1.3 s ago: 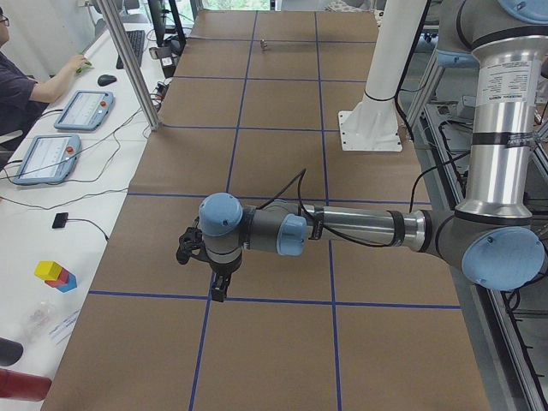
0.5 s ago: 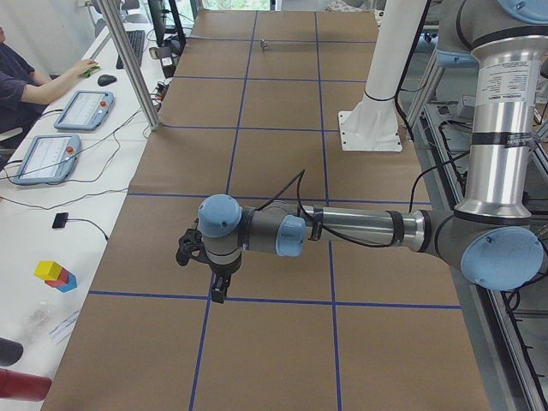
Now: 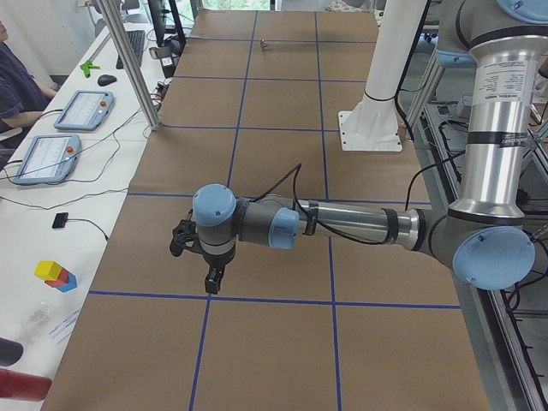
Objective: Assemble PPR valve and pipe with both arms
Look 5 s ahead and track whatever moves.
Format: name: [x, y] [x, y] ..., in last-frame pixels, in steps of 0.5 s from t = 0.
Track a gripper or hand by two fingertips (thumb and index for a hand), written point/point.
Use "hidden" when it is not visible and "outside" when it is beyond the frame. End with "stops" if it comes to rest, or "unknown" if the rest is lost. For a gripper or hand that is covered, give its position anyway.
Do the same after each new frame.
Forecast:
white PPR valve: hidden hidden hidden [239, 217] [239, 217] [239, 217] [239, 216] [243, 204] [246, 192] [248, 175] [247, 148]
robot's left gripper: [216, 288]/[226, 258] [207, 250]/[220, 225] [219, 217]/[229, 195] [229, 211]/[237, 191] [233, 217]/[240, 198] [232, 224]/[239, 205] [234, 225]/[240, 207] [239, 224]/[243, 213] [249, 208]/[251, 199] [249, 172]/[250, 163] [250, 132]/[250, 125]

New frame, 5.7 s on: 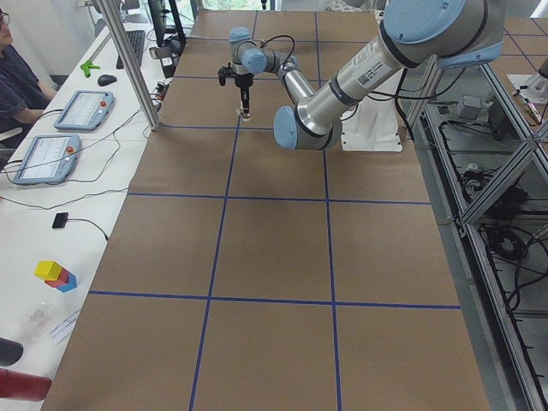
robot's left gripper: [247, 114]/[247, 109] [248, 118]/[249, 113] [251, 120]/[252, 114] [253, 121]/[253, 115] [253, 122]/[253, 116] [254, 122]/[254, 117] [253, 125]/[254, 118] [253, 125]/[255, 114] [250, 114]/[252, 103] [243, 118]/[247, 104] [242, 129]/[247, 115]
robot's right gripper: [265, 11]/[266, 4] [265, 11]/[266, 4] [265, 11]/[266, 5] [265, 12]/[266, 5] [265, 12]/[266, 5] [265, 12]/[266, 5] [265, 12]/[266, 5] [265, 12]/[266, 5] [264, 12]/[265, 5] [263, 20]/[262, 13] [263, 28]/[261, 21]

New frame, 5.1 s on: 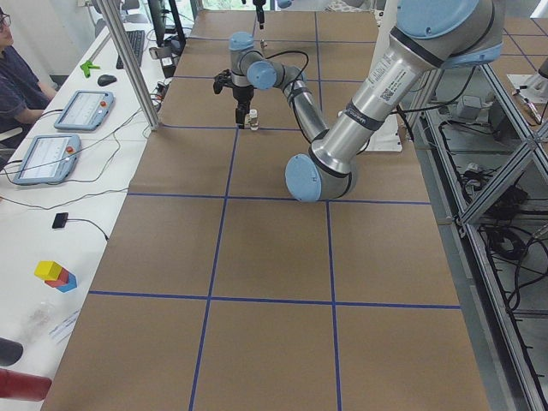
hand on the left: [41, 110]/[45, 112] [41, 110]/[45, 112] [41, 109]/[46, 112] [43, 107]/[48, 109] [45, 105]/[49, 107] [47, 102]/[51, 104] [48, 98]/[52, 101] [48, 96]/[53, 99] stops
robot's right gripper: [263, 30]/[260, 23] [261, 40]/[260, 33] [263, 45]/[261, 38] [264, 47]/[263, 41] [265, 49]/[263, 42] stops

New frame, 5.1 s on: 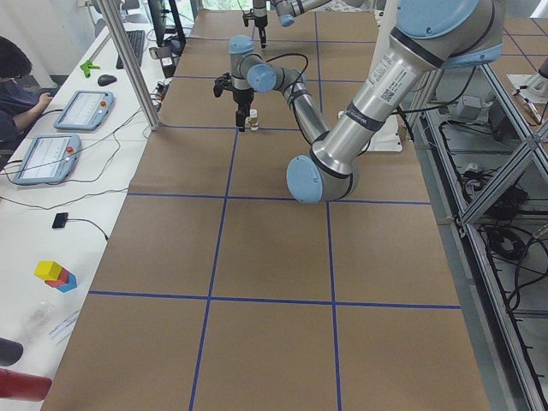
small metal pipe fitting: [264, 44] [253, 41] [242, 38] [236, 42] [240, 60] [245, 79] [250, 94] [254, 104] stops
hand on the left: [47, 93]/[52, 97] [47, 94]/[53, 97] [48, 94]/[53, 97] [48, 95]/[53, 98] [46, 97]/[52, 100] [45, 100]/[50, 103] [44, 104]/[49, 107] [41, 110]/[45, 112] stops
robot's left gripper: [242, 132]/[247, 118] [242, 132]/[247, 118] [241, 132]/[246, 118] [228, 145]/[237, 131] [217, 169]/[228, 155] [218, 175]/[229, 160] [214, 182]/[225, 166] stops
robot's right gripper: [265, 49]/[264, 47] [261, 44]/[260, 41] [243, 37]/[243, 34] [234, 46]/[236, 43] [236, 64]/[239, 62] [244, 82]/[247, 80] [250, 98]/[252, 95] [253, 106]/[255, 102] stops

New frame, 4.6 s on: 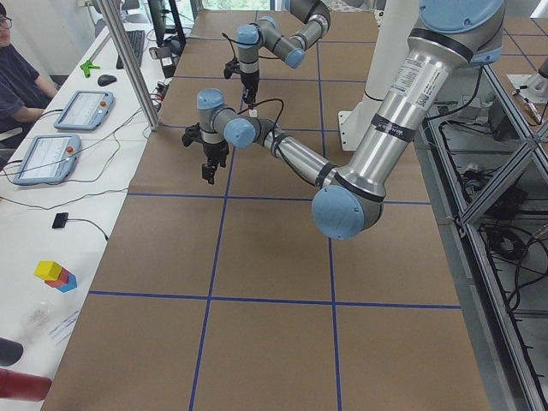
hand on the right: outside outside outside outside outside outside outside [29, 58]/[28, 52] [16, 44]/[14, 37] [10, 38]/[8, 31] [11, 39]/[9, 32]

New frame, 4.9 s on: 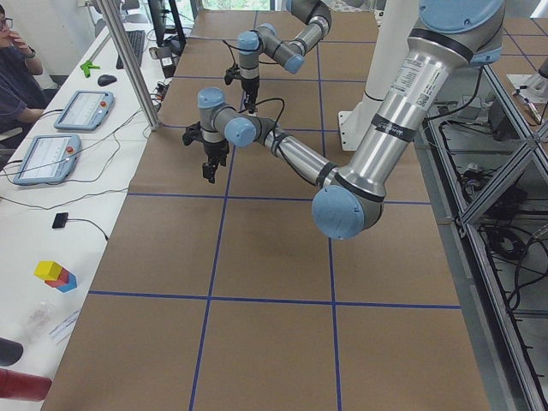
robot's left gripper: [212, 183]/[223, 167] [212, 183]/[223, 168] [212, 183]/[223, 167] [210, 183]/[221, 166] [198, 208]/[212, 188] [201, 243]/[215, 220] [208, 272]/[224, 246] [214, 286]/[229, 259] [216, 294]/[229, 266] stops
robot's right gripper: [252, 114]/[254, 110] [251, 116]/[255, 106] [250, 115]/[255, 103] [246, 91]/[251, 80] [246, 44]/[247, 33] [250, 16]/[249, 7] [254, 11]/[253, 2] [259, 13]/[259, 4] [264, 12]/[264, 4] stops

